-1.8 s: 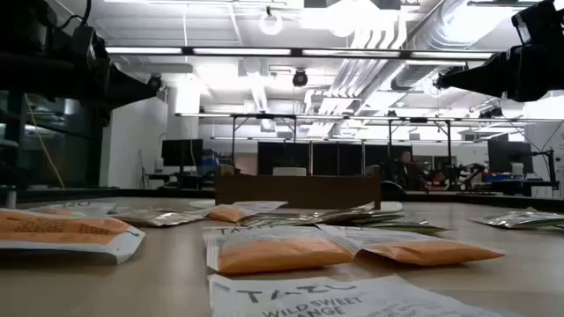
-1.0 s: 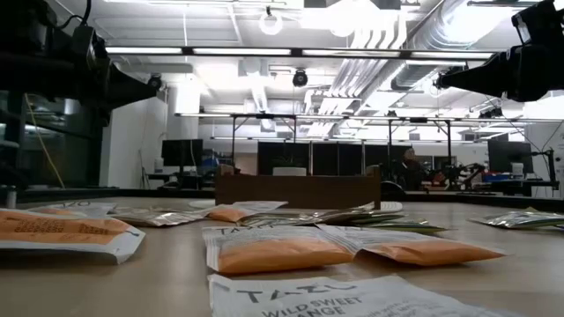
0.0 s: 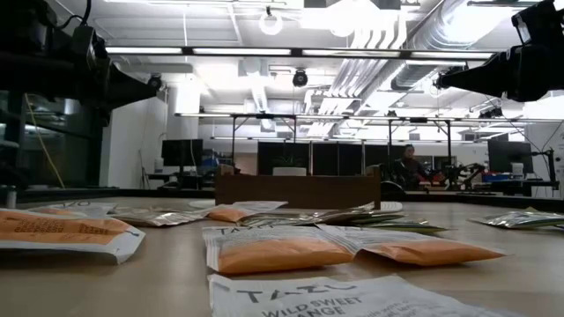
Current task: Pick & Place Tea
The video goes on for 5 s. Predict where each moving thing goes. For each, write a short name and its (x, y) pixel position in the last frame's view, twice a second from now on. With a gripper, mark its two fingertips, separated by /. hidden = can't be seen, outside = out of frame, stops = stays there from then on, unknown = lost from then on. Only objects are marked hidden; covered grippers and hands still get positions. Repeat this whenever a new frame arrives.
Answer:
orange and white tea bag: (72, 210) (72, 210) (72, 210) (72, 210) (72, 210) (72, 210) (72, 210) (72, 210) (71, 210) (70, 206) (68, 181)
robot's left gripper: (157, 97)/(157, 97) (157, 97)/(157, 97) (156, 76)/(156, 76) (153, 68)/(153, 68) (137, 85)/(138, 69) (82, 142)/(90, 112) (68, 184)/(75, 154) (70, 212)/(76, 181) (61, 222)/(67, 188) (58, 219)/(61, 205) (53, 214)/(53, 214)

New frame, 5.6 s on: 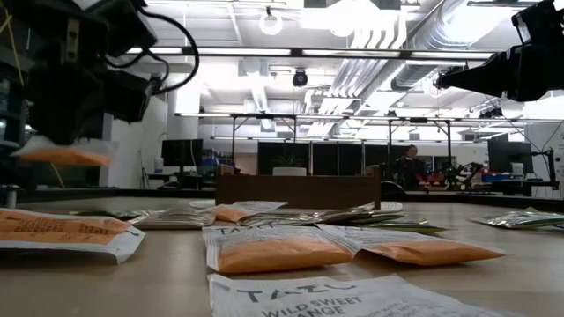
orange and white tea bag: (66, 152) (125, 100) (182, 109) (240, 118) (248, 138) (252, 154) (251, 166) (250, 179) (251, 187) stops
robot's left gripper: (64, 145)/(64, 145) (119, 98)/(119, 98) (197, 89)/(197, 89) (233, 104)/(233, 104) (247, 122)/(247, 122) (246, 138)/(246, 138) (244, 154)/(244, 154) (245, 152)/(243, 157) (229, 114)/(232, 112) (205, 128)/(215, 108) (205, 175)/(221, 153)

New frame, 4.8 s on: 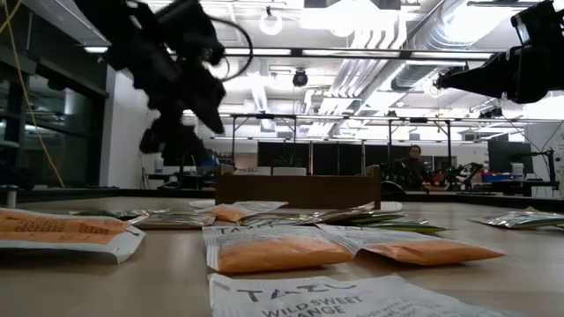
orange and white tea bag: (243, 211) (243, 211) (243, 211) (243, 211) (243, 211) (245, 211) (248, 211) (253, 174) (257, 136) (256, 128) (252, 130)
robot's left gripper: (209, 158)/(223, 135) (217, 189)/(233, 166) (218, 204)/(235, 186) (218, 205)/(236, 187) (233, 207)/(251, 189) (239, 213)/(257, 194) (240, 209)/(241, 208) (250, 162)/(250, 162) (250, 109)/(250, 109) (243, 113)/(243, 113) (246, 114)/(246, 114)

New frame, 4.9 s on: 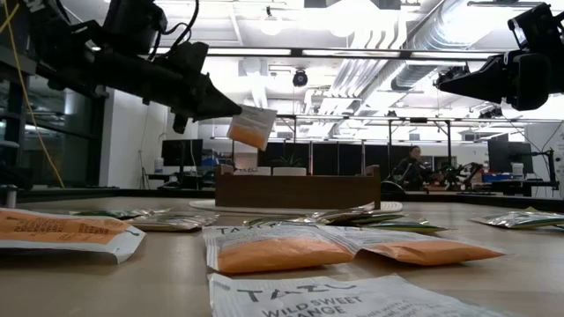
orange and white tea bag: (252, 128) (251, 141) (250, 155) (250, 170) (251, 182) (251, 187) stops
robot's left gripper: (243, 110)/(243, 110) (251, 127)/(251, 127) (242, 135)/(242, 135) (241, 150)/(241, 150) (242, 146)/(249, 135) (213, 125)/(215, 108) (130, 139)/(133, 105) (106, 171)/(106, 125) (44, 216)/(30, 177) (26, 221)/(3, 183) (19, 240)/outside

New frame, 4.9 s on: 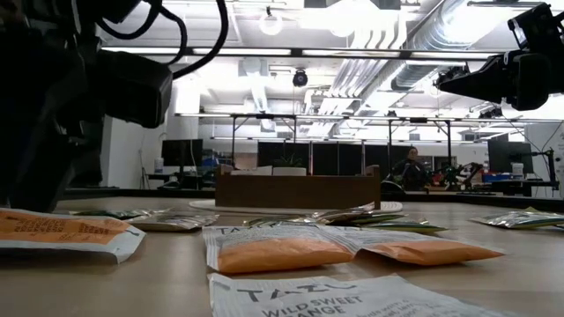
orange and white tea bag: (63, 233) (63, 233) (71, 219) (119, 178) (192, 126) (233, 112) (263, 76) (272, 70) (277, 50) (271, 11) hidden
robot's left gripper: (26, 229)/(3, 190) (12, 241)/outside (16, 231)/(15, 229) (62, 193)/(62, 193) (185, 119)/(185, 119) (217, 114)/(217, 114) (250, 78)/(250, 78) (253, 77)/(253, 77) (268, 52)/(268, 52) (256, 35)/(256, 35) outside
robot's right gripper: (439, 89)/(439, 88) (439, 89)/(439, 88) (439, 89)/(439, 88) (439, 89)/(439, 88) (439, 89)/(439, 88) (439, 89)/(439, 88) (439, 89)/(439, 88) (439, 89)/(439, 88) (439, 91)/(439, 90) (439, 89)/(439, 89) (442, 48)/(441, 49)

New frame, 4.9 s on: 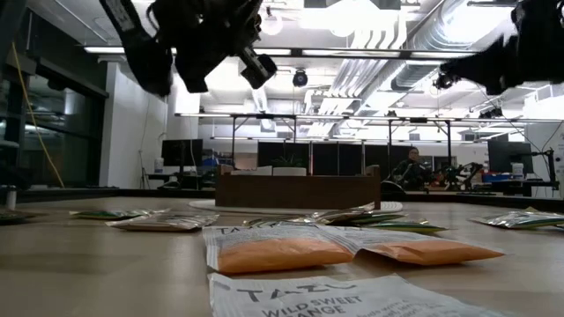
orange and white tea bag: hidden hidden hidden hidden hidden hidden hidden hidden (295, 1) (301, 17) (280, 45)
robot's left gripper: outside outside outside outside outside outside outside (285, 6)/outside (297, 66)/(285, 27) (265, 28)/outside outside
robot's right gripper: (439, 66)/(439, 66) (430, 4)/(430, 5) outside outside outside outside outside outside outside (310, 1)/(310, 1) (286, 27)/(286, 27)

